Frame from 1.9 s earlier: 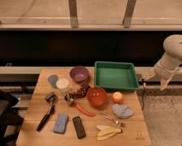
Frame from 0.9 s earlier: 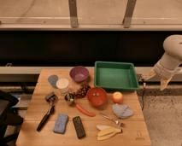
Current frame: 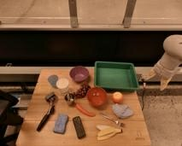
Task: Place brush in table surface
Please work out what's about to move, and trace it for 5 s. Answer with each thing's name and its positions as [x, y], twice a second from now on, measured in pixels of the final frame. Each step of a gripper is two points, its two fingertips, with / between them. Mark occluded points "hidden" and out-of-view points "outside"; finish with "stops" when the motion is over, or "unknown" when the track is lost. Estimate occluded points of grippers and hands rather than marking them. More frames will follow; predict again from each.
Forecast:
robot's right gripper: [149, 79]/[166, 90] [147, 77]/[164, 88] [129, 71]/[146, 80] [106, 71]/[123, 77] [101, 72]/[118, 78] [93, 72]/[111, 76] [74, 77]/[92, 79] [64, 83]/[82, 83] [63, 83]/[81, 84] [54, 102]/[72, 100] [44, 114]/[63, 112]

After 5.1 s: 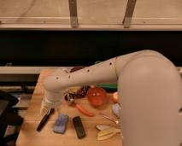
black-handled brush: [48, 112] [48, 112] [48, 112] [48, 112] [48, 112] [46, 114] [45, 118] [44, 121] [44, 122] [45, 119] [48, 109]
robot's right gripper: [42, 114]/[61, 112] [40, 114]/[58, 111] [40, 112]/[57, 109] [43, 111]/[59, 106] [45, 109]/[60, 104] [46, 108]/[53, 105] [48, 109]/[49, 109] [46, 113]/[47, 113] [44, 117]/[45, 116] [47, 112]/[48, 112] [51, 102]/[52, 102]

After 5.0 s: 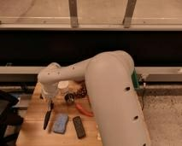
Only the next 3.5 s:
black-handled brush: [48, 109] [49, 98] [49, 102] [48, 108] [48, 112] [47, 115] [47, 117] [47, 118]
robot's right gripper: [51, 102]/[52, 102] [53, 92]/[54, 92] [54, 94]/[55, 94] [52, 101]/[53, 100] [51, 106]/[53, 105] [45, 110]/[57, 107] [41, 111]/[59, 106] [41, 110]/[59, 105]

